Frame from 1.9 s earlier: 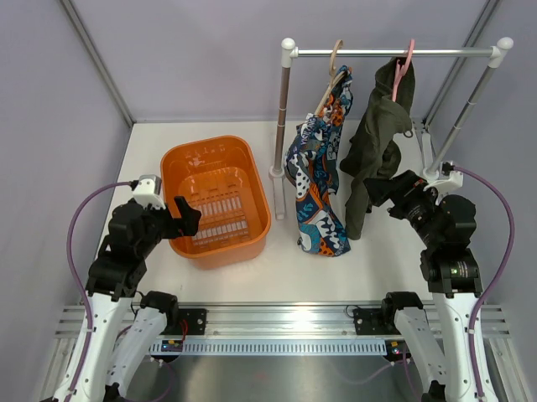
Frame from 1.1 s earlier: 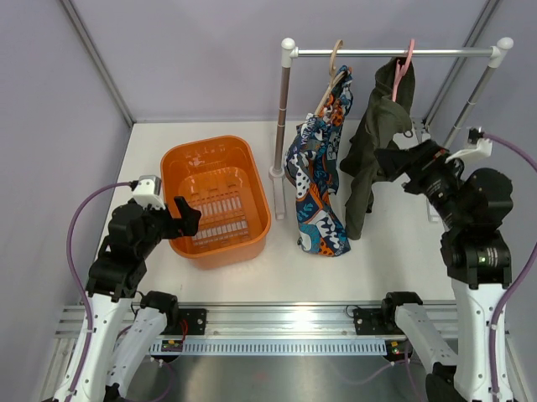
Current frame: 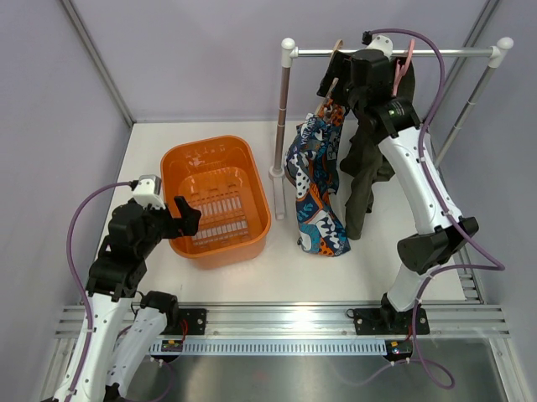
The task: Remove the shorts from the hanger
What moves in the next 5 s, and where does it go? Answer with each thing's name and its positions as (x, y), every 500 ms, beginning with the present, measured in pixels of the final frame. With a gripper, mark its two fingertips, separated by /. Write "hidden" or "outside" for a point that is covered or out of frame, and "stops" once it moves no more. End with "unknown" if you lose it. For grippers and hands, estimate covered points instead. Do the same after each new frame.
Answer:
blue and orange patterned shorts: (319, 173) (319, 172) (321, 163) (323, 158) (327, 166) (331, 190) (334, 214) (336, 227) stops
beige hanger: (326, 101) (326, 99) (331, 102) (337, 105) (341, 117) (341, 144) (341, 172) (341, 185) (340, 183) (340, 181) (336, 179)
robot's left gripper: (170, 212)/(199, 212) (170, 212)/(199, 212) (170, 212)/(199, 212) (170, 212)/(200, 212) (170, 212)/(200, 212) (175, 209)/(204, 209) (242, 160)/(273, 168) (283, 142)/(314, 147) (294, 149)/(316, 152) (301, 150)/(314, 152) (302, 141)/(302, 141)
robot's right gripper: (323, 83)/(350, 92) (325, 83)/(342, 88) (334, 85)/(337, 86) (340, 86)/(341, 86) (350, 84)/(351, 84) (353, 113)/(354, 113) (343, 155)/(344, 155) (335, 167)/(336, 167) (333, 164)/(334, 164) stops

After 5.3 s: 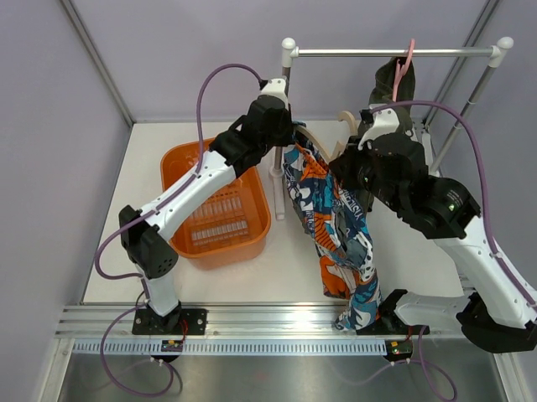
blue and orange patterned shorts: (335, 225) (338, 229) (340, 229) (340, 232) (348, 250) (340, 254) (278, 184) (222, 132) (217, 173) (223, 209) (223, 209)
beige hanger: (333, 178) (338, 178) (342, 177) (344, 168) (349, 155) (355, 138) (360, 131) (363, 140) (363, 148) (362, 154) (351, 139)
robot's left gripper: (290, 129)/(290, 129) (298, 142)/(298, 142) (298, 140)/(298, 140) (293, 135)/(293, 135) (331, 180)/(332, 180) (339, 211)/(339, 211) (244, 55)/(244, 55) (141, 4)/(142, 4) (199, 104)/(199, 104) (218, 203)/(220, 202) (200, 183)/(224, 170)
robot's right gripper: (332, 164)/(334, 164) (340, 164)/(342, 164) (344, 163)/(345, 163) (349, 157)/(350, 157) (351, 141)/(353, 141) (358, 108)/(359, 108) (363, 102)/(364, 103) (368, 111)/(370, 111) (367, 124)/(368, 124) (366, 128)/(367, 129) (362, 128)/(363, 128)

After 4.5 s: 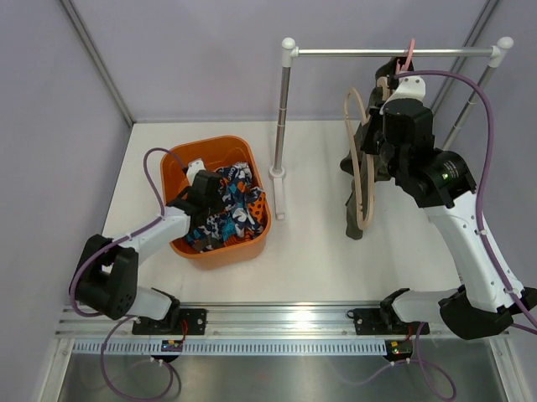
beige hanger: (362, 154) (351, 139) (339, 124) (330, 113) (327, 110) (326, 107) (322, 105) stops
robot's left gripper: (218, 203)/(220, 202) (200, 183)/(224, 170) (189, 165)/(218, 160) (187, 170)/(218, 169) (191, 172)/(221, 173) (191, 174)/(221, 175) (191, 174)/(221, 176) (192, 175)/(222, 177) stops
robot's right gripper: (366, 128)/(367, 129) (362, 128)/(363, 128) (342, 109)/(343, 109) (327, 87)/(328, 87) (323, 89)/(326, 89) (322, 92)/(341, 91) (380, 80)/(406, 85) (397, 89)/(419, 95) (388, 85)/(408, 91) (389, 86)/(400, 89) (396, 88)/(396, 88)

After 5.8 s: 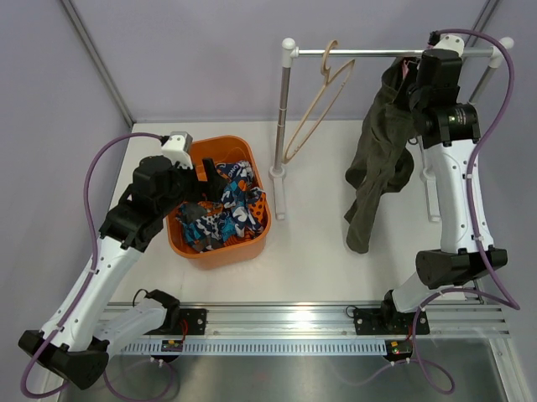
olive green shorts: (381, 152) (375, 194) (350, 231) (344, 243) (341, 246) (340, 246) (339, 241) (341, 239) (341, 239) (341, 241) (342, 244)
pink hanger: (400, 108) (394, 154) (354, 203) (342, 217) (337, 220) (336, 218) (336, 213) (341, 210) (342, 208) (341, 202) (343, 194)
robot's left gripper: (197, 178)/(226, 180) (199, 178)/(228, 181) (222, 186)/(249, 193) (262, 190)/(290, 199) (279, 187)/(307, 193) (288, 190)/(299, 193) (291, 181)/(292, 181) (299, 176)/(299, 176) (299, 174)/(299, 174) (293, 174)/(294, 174) (298, 192)/(298, 192)
robot's right gripper: (404, 92)/(404, 92) (394, 133)/(394, 133) (344, 185)/(344, 185) (329, 210)/(330, 210) (322, 210)/(323, 210) (322, 207)/(323, 207) (326, 205)/(326, 204) (334, 202)/(335, 202) (336, 201)/(337, 201) (336, 196)/(336, 196) (338, 188)/(339, 188)

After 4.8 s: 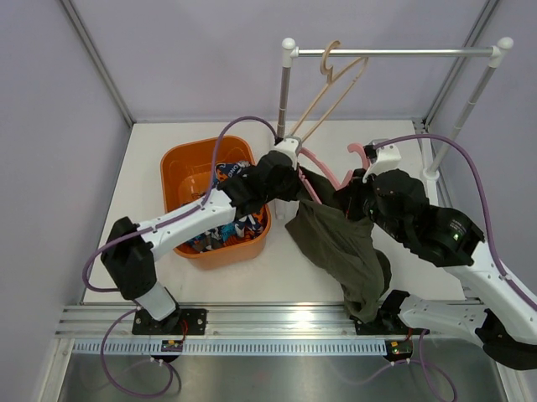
beige hanger: (325, 99) (320, 102) (319, 104) (318, 97) (312, 90) (316, 96) (320, 102) stops
olive green shorts: (341, 243) (344, 247) (328, 252) (275, 185) (221, 107) (221, 143) (220, 178) (220, 202) stops
pink hanger: (341, 199) (353, 180) (372, 162) (381, 157) (380, 158) (382, 157) (383, 156) (382, 154) (378, 143) (372, 137) (367, 121)
robot's left gripper: (297, 186)/(297, 186) (311, 210)/(312, 210) (309, 207)/(309, 207) (265, 98)/(266, 98) (152, 10)/(153, 10) (187, 46)/(187, 46) (225, 170)/(225, 170) (223, 198)/(240, 187) (201, 163)/(227, 152) (194, 166)/(222, 158) (188, 164)/(218, 158)
robot's right gripper: (338, 193)/(338, 193) (349, 168)/(350, 168) (382, 144)/(382, 144) (390, 135)/(391, 135) (388, 134)/(388, 134) (391, 133)/(392, 133) (391, 133)/(392, 133) (387, 132)/(388, 132) (378, 124)/(379, 124) (369, 116)/(369, 116) (370, 96)/(371, 96)

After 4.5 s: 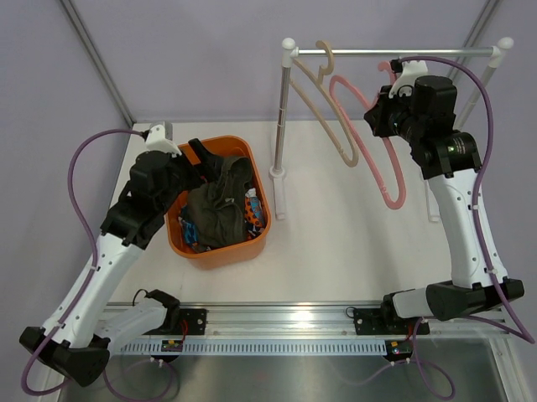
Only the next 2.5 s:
pink hanger: (372, 137) (367, 121) (363, 107) stops
robot's right gripper: (369, 115)/(370, 115) (370, 95)/(370, 95) (360, 89)/(360, 89) (357, 93)/(359, 93) (351, 93)/(374, 93) (373, 88)/(410, 92)

